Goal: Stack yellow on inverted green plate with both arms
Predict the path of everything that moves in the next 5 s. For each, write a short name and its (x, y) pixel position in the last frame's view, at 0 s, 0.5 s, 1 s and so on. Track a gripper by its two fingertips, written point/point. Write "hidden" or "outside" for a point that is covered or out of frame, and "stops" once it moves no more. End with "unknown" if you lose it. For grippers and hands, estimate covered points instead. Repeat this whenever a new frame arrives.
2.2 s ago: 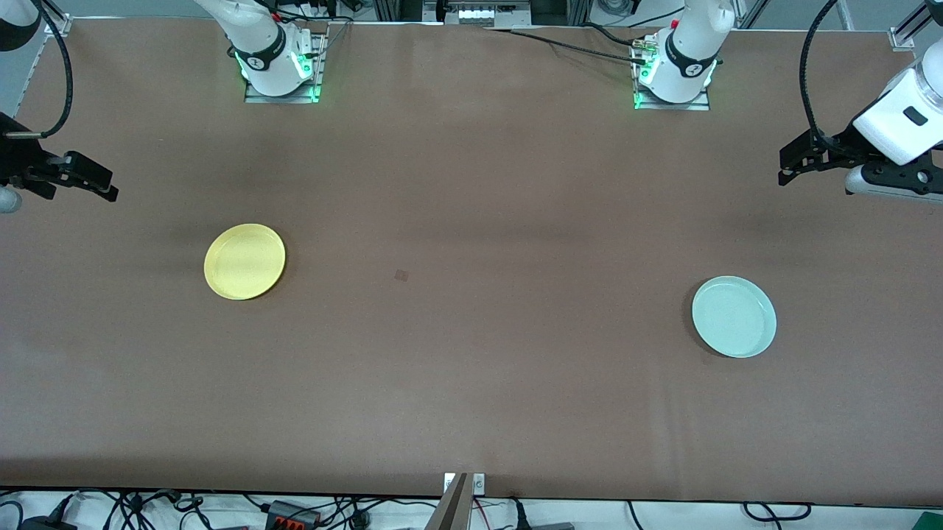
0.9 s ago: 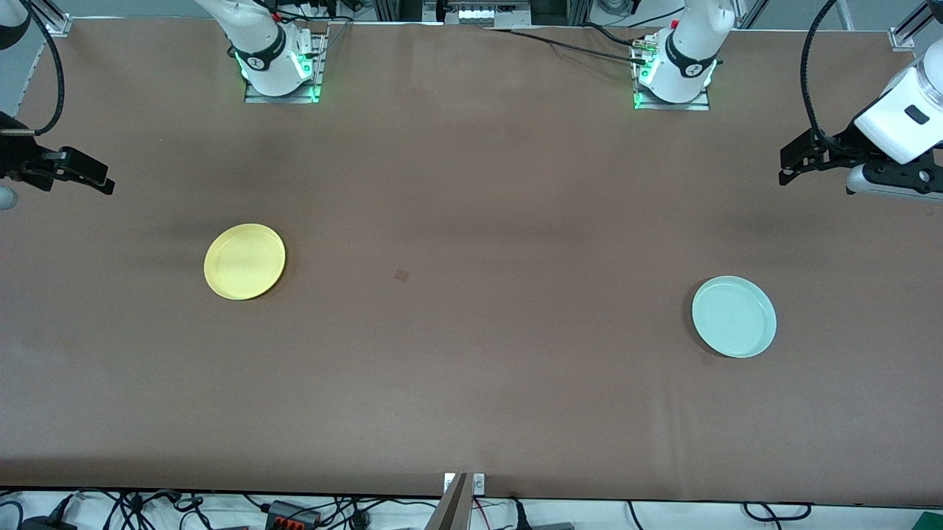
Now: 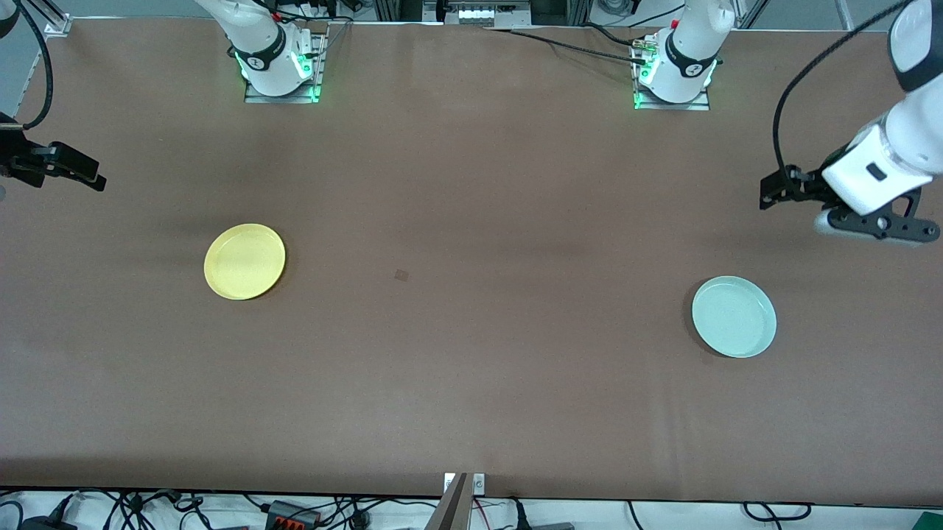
pale green plate: (734, 317) (734, 317) (734, 317) (734, 317) (734, 317) (734, 317) (733, 317) (731, 319) (729, 321) (688, 293) (617, 279)
robot's left gripper: (764, 205)/(821, 213) (772, 275)/(820, 278) (775, 320)/(819, 320) (765, 333)/(806, 339) (765, 324)/(800, 333) (760, 323)/(783, 328) (769, 326)/(772, 327) (768, 331)/(769, 331) (777, 333)/(778, 334) (730, 295)/(731, 295) (648, 263)/(649, 262)
robot's right gripper: (44, 182)/(100, 186) (49, 183)/(106, 186) (50, 183)/(107, 186) (58, 184)/(114, 186) (67, 185)/(122, 186) (65, 188)/(121, 188) (63, 191)/(119, 191) (126, 232)/(173, 233) (175, 254)/(212, 257) (186, 254)/(219, 257) (197, 253)/(221, 255)

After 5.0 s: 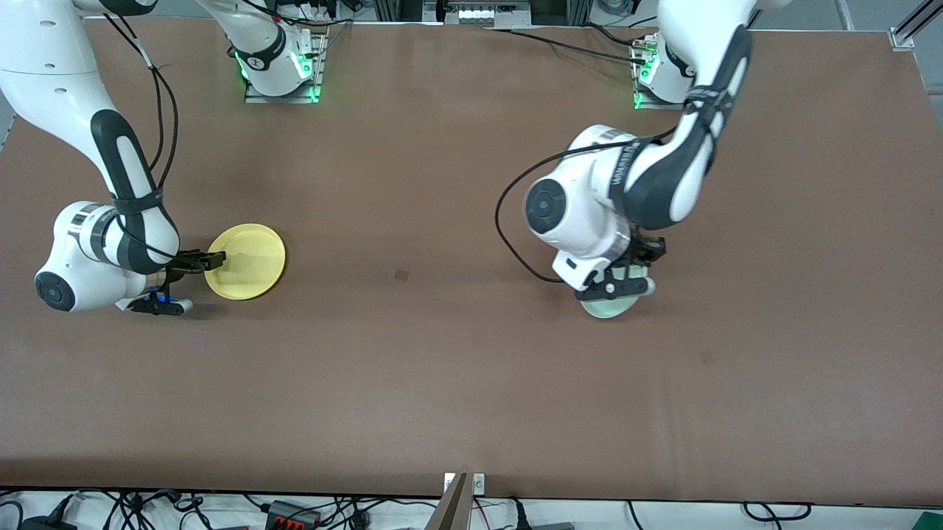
yellow plate: (245, 262) (246, 262) (242, 260) (249, 258) (273, 258) (281, 258) (281, 258) (281, 258) (286, 259) (304, 264) (346, 270)
pale green plate: (613, 278) (593, 274) (586, 270) (580, 269) (556, 270) (526, 272) (521, 286) (516, 315) stops
robot's left gripper: (645, 262)/(646, 261) (616, 247)/(616, 247) (608, 240)/(609, 239) (590, 242)/(599, 237) (542, 253)/(569, 241) (502, 254)/(529, 245) (485, 262)/(514, 254) (468, 275)/(506, 266) (473, 277)/(513, 269) (539, 283)/(586, 277) (638, 277)/(693, 273)
robot's right gripper: (197, 253)/(221, 255) (209, 253)/(214, 253) (203, 254)/(204, 254) (206, 254)/(207, 254) (236, 254)/(237, 254) (238, 256)/(239, 256) (238, 256)/(239, 256) (238, 257)/(239, 256) (241, 257)/(242, 257) (254, 257)/(254, 257) (294, 266)/(295, 266)

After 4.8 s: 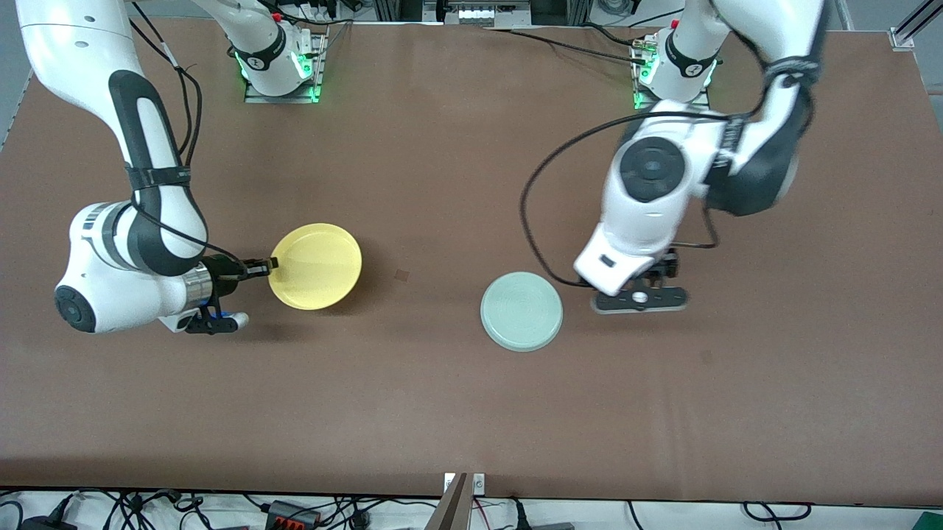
yellow plate: (315, 266) (398, 276) (472, 292) (503, 301) (513, 306) (520, 303) stops
robot's left gripper: (595, 285)/(647, 281) (691, 247)/(750, 245) (752, 198)/(807, 203) (775, 177)/(832, 184) (776, 182)/(837, 189) (767, 180)/(829, 188) stops
robot's right gripper: (272, 262)/(273, 262) (353, 264)/(354, 264) (439, 272)/(439, 272) (472, 278)/(473, 278) (481, 279)/(482, 279) (489, 276)/(490, 277) (490, 278)/(491, 278) (487, 275)/(497, 282) (477, 271)/(507, 290) (423, 266)/(461, 278) (328, 256)/(371, 264)

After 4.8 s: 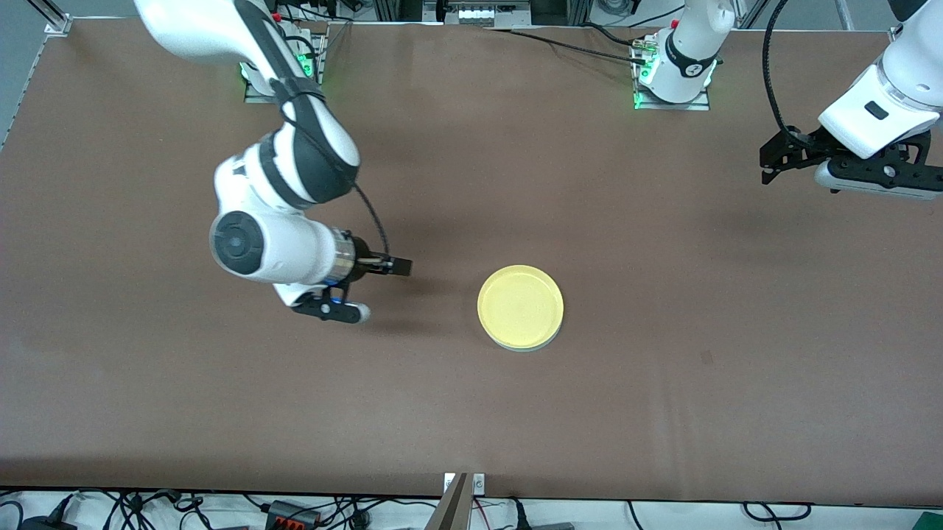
robot's right gripper: (361, 261)/(403, 268) (259, 255)/(305, 265) (181, 258)/(230, 272) (45, 248)/(103, 251) (30, 228)/(90, 230) (42, 197)/(102, 200) (47, 193)/(107, 195) (52, 196)/(111, 197) (52, 198)/(111, 200) (55, 199)/(114, 200) (60, 199)/(120, 199)

